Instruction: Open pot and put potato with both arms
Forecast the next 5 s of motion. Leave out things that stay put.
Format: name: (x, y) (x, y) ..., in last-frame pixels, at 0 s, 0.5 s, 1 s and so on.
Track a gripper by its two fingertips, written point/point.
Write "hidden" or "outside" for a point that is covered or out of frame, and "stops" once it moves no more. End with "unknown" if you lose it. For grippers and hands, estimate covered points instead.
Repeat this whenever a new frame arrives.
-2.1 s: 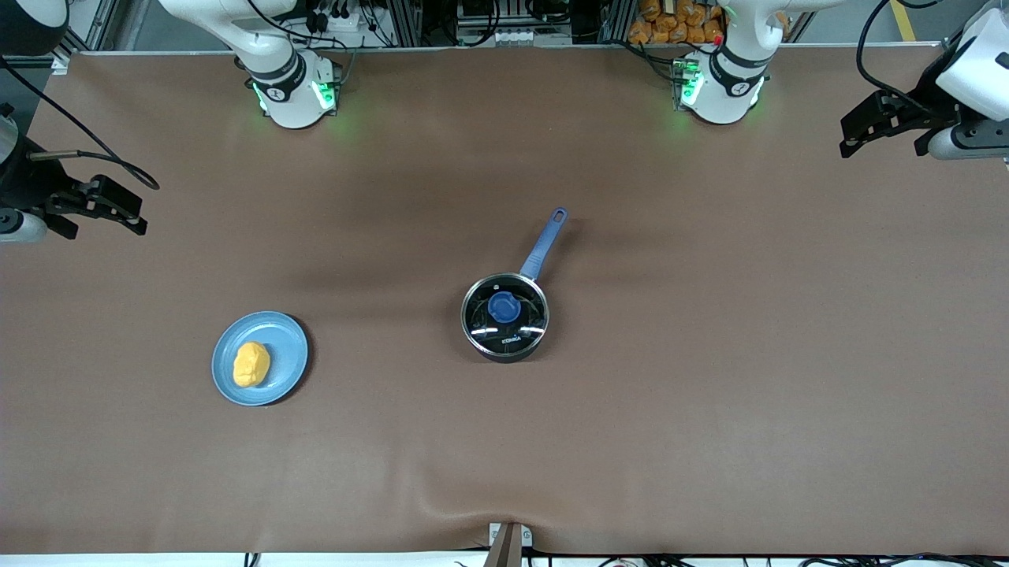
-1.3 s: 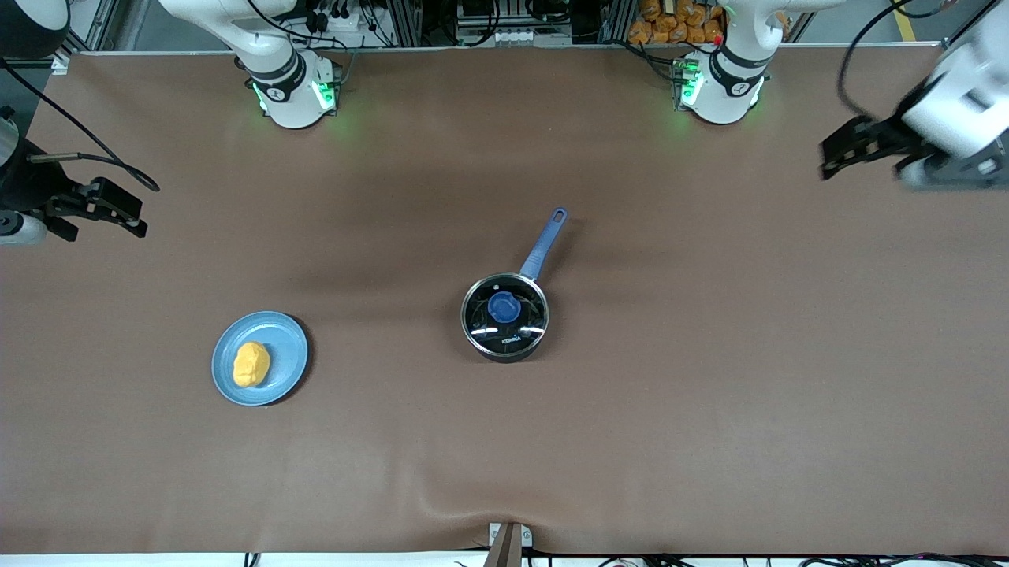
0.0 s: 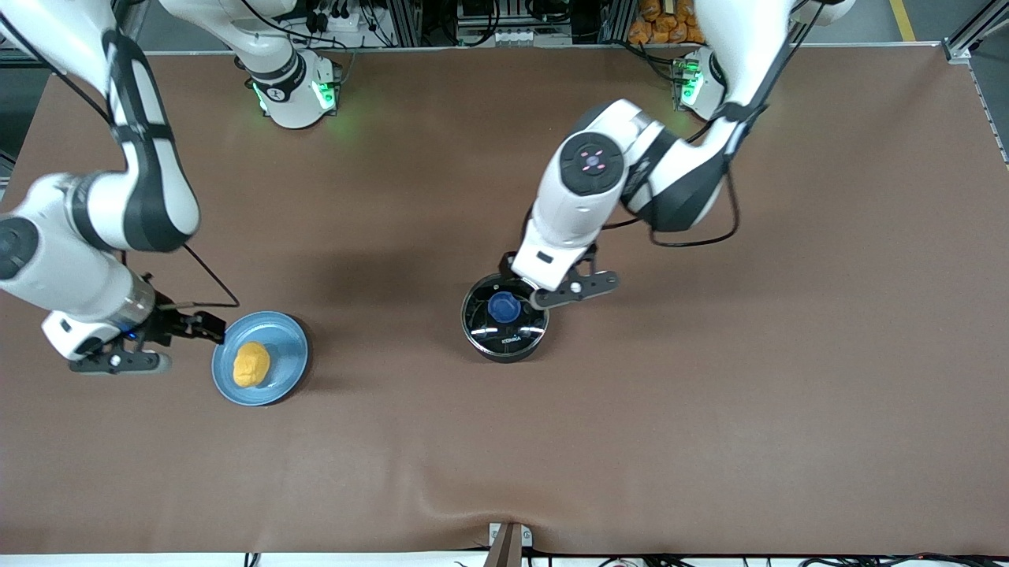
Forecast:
yellow potato: (251, 364) (251, 364) (251, 364) (251, 364) (251, 365) (218, 352) (169, 312) (136, 261) (136, 260) (141, 258) (231, 260)
glass lid with blue knob: (504, 313) (504, 313) (504, 313) (504, 313) (504, 313) (504, 313) (504, 313) (511, 314) (542, 318) (577, 321) (670, 315)
robot's left gripper: (517, 279)/(565, 267) (498, 303)/(537, 279) (495, 317)/(526, 286) (493, 321)/(524, 290) (490, 327)/(521, 297) (484, 325)/(515, 296) (486, 325)/(516, 297) (492, 322)/(512, 304) (497, 316)/(519, 298) (566, 328)/(591, 309) (667, 320)/(695, 308)
robot's right gripper: (169, 340)/(219, 338) (200, 359)/(245, 358) (218, 360)/(261, 359) (226, 363)/(267, 362) (241, 364)/(264, 363) (205, 350)/(230, 350) (161, 308)/(190, 307) (121, 252)/(153, 250) (123, 253)/(155, 250) (128, 252)/(160, 250) (221, 249)/(252, 250)

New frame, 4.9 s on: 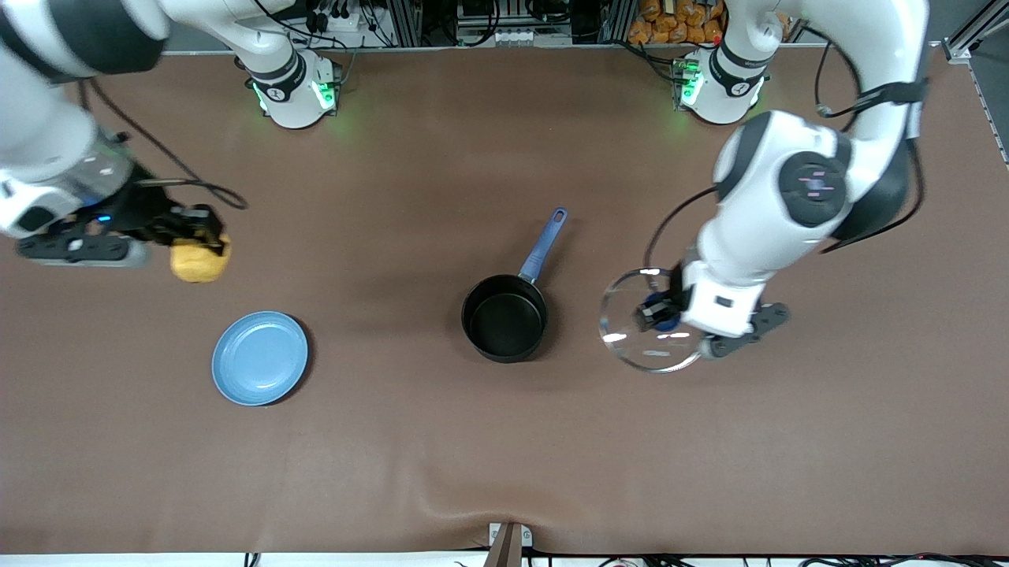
yellow potato: (200, 257) (340, 273) (438, 298) (497, 315) (504, 317) (511, 320) (511, 321) (510, 324) stops
glass lid with blue knob: (653, 320) (729, 299) (754, 307) (761, 314) (755, 318) (749, 321) stops
robot's left gripper: (644, 325)/(672, 311) (717, 305)/(745, 296) (745, 311)/(771, 304) (753, 314)/(779, 311) (748, 319)/(772, 317) (741, 321)/(765, 319) (737, 320)/(761, 319) (735, 320)/(767, 318) (756, 326)/(795, 320) (788, 301)/(832, 296) (831, 246)/(886, 241)
robot's right gripper: (191, 249)/(223, 250) (324, 265)/(354, 265) (425, 292)/(453, 291) (483, 312)/(508, 310) (494, 311)/(517, 309) (498, 318)/(521, 315) (497, 318)/(521, 316) (497, 321)/(521, 319) (494, 320)/(520, 318) (484, 321)/(522, 318) (417, 277)/(467, 278)

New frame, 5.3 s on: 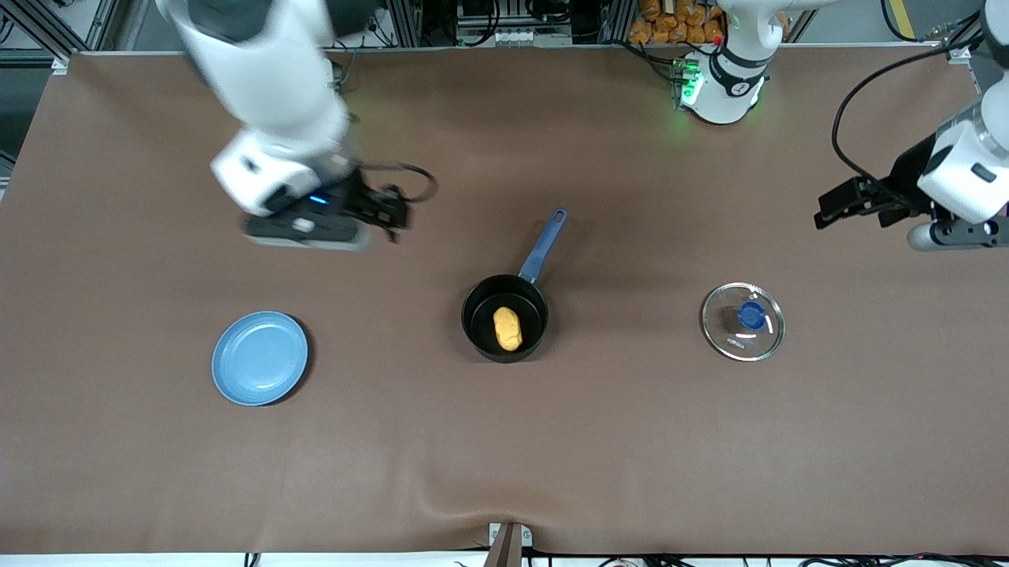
robot's left gripper: (819, 224)/(878, 221) (834, 207)/(898, 204) (812, 196)/(879, 196) (806, 184)/(873, 184) (819, 170)/(885, 167) (826, 174)/(893, 170) stops
robot's right gripper: (328, 232)/(391, 236) (129, 179)/(203, 172) (28, 165)/(104, 158) (30, 179)/(104, 172) (70, 204)/(136, 198) (77, 217)/(143, 210) (82, 216)/(148, 208) (53, 193)/(123, 188) stops

